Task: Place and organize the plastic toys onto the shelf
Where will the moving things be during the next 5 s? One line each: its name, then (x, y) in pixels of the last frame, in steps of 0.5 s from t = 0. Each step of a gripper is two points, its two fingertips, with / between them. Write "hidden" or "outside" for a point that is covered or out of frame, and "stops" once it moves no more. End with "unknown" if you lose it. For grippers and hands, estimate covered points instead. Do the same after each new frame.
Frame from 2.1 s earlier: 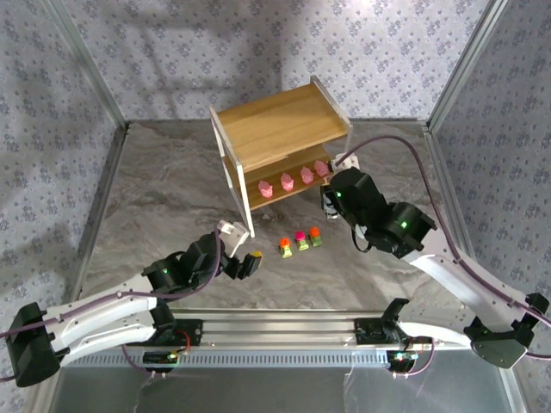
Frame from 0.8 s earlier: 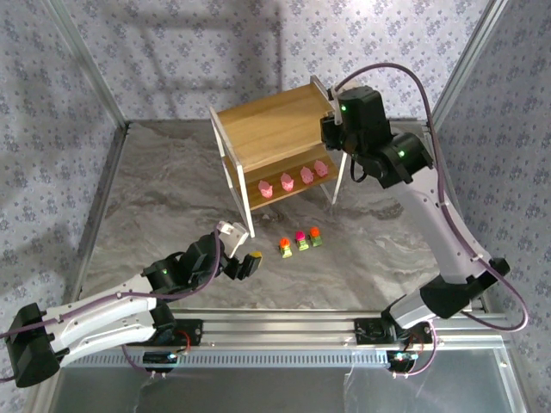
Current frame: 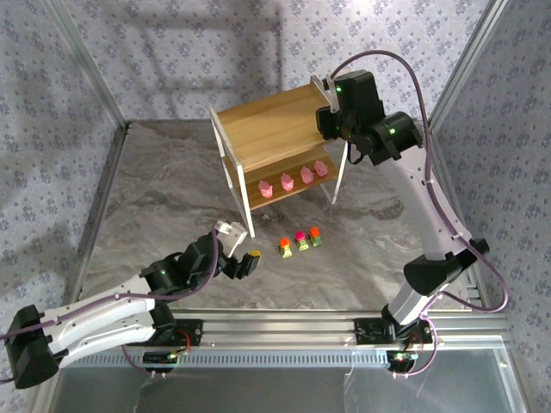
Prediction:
robot's left gripper: (234, 236)/(257, 252) (233, 236)/(256, 252) (233, 236)/(255, 252) (233, 236)/(255, 252) (233, 237)/(255, 252) (234, 238)/(256, 255) (238, 244)/(259, 260) (245, 246)/(265, 263) (248, 248)/(268, 266) stops
robot's right gripper: (324, 116)/(333, 114) (326, 118)/(335, 116) (323, 118)/(335, 116) (323, 118)/(336, 116) (321, 117)/(339, 114) (325, 128)/(347, 124) (326, 158)/(351, 153) (318, 193)/(341, 187) (311, 217)/(332, 212) (307, 227)/(328, 223) (310, 232)/(325, 229)

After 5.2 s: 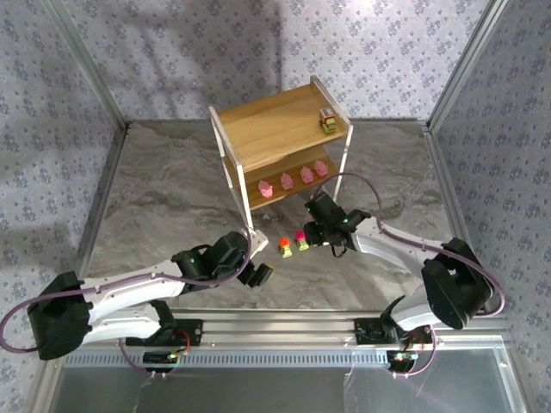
robot's right gripper: (311, 233)/(324, 231) (311, 235)/(323, 233) (310, 237)/(323, 235) (311, 238)/(324, 236) (314, 238)/(326, 236) (313, 238)/(325, 236) (314, 238)/(323, 236) (315, 237)/(322, 236) (318, 236)/(325, 235) (316, 225)/(323, 223) (312, 207)/(320, 205)

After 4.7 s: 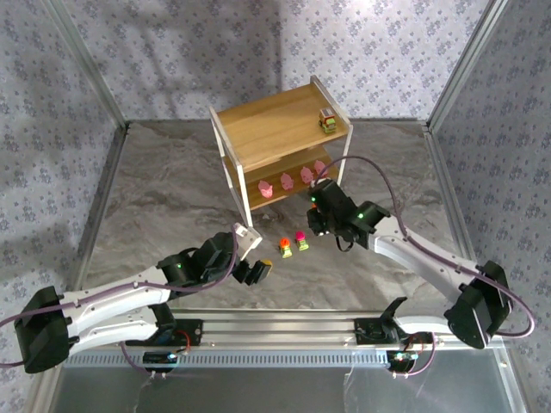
green toy truck with orange drum: (316, 213) (315, 192) (313, 172) (311, 151) (309, 131) (310, 127) stops
robot's right gripper: (314, 217)/(321, 215) (310, 196)/(318, 194) (310, 175)/(318, 173) (305, 155)/(313, 152) (307, 136)/(316, 134) (308, 133)/(317, 131) (308, 131)/(318, 129) (307, 132)/(316, 130) stops

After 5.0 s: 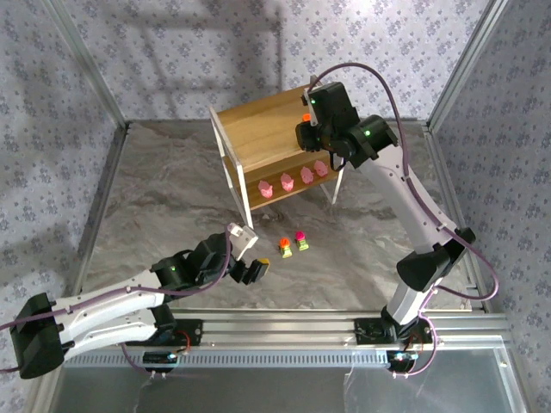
robot's right gripper: (304, 133)/(318, 130) (304, 132)/(318, 129) (306, 131)/(321, 127) (311, 140)/(327, 135) (309, 185)/(326, 179) (303, 216)/(322, 209) (301, 232)/(319, 227) (296, 239)/(312, 234) (295, 243)/(310, 239) stops

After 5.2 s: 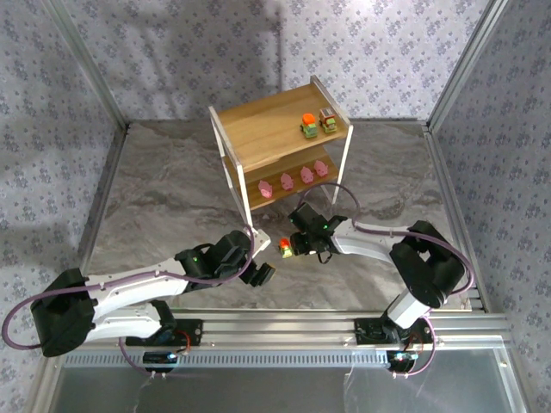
robot's left gripper: (251, 248)/(272, 267) (251, 248)/(272, 267) (251, 248)/(272, 267) (251, 248)/(272, 267) (251, 248)/(271, 266) (251, 247)/(271, 266) (250, 243)/(271, 261) (246, 240)/(268, 258) (245, 239)/(267, 258) (241, 239)/(263, 258) (237, 239)/(260, 258)
robot's right gripper: (298, 245)/(311, 241) (298, 245)/(310, 242) (296, 243)/(308, 240) (298, 244)/(308, 240) (300, 243)/(308, 241) (302, 244)/(310, 241) (299, 236)/(306, 233) (296, 228)/(303, 225) (293, 210)/(301, 208) (292, 191)/(300, 187) (292, 175)/(300, 172)

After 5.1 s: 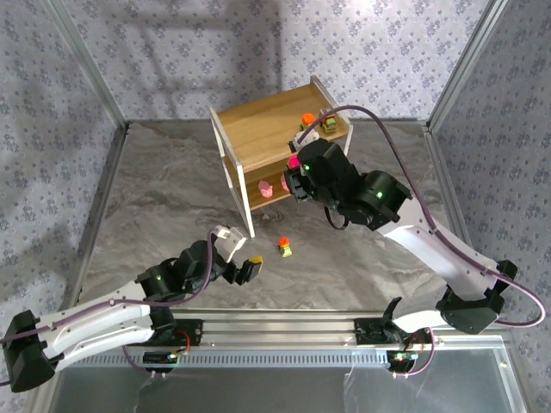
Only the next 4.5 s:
green toy truck with pink drum: (295, 168) (296, 152) (294, 139) (292, 132) stops
robot's right gripper: (291, 172)/(300, 169) (291, 157)/(300, 154) (290, 142)/(299, 140) (288, 135)/(296, 133) (287, 135)/(296, 133) (286, 137)/(295, 134) (285, 136)/(296, 134) (285, 135)/(298, 131) (285, 135)/(299, 131) (293, 138)/(310, 133)

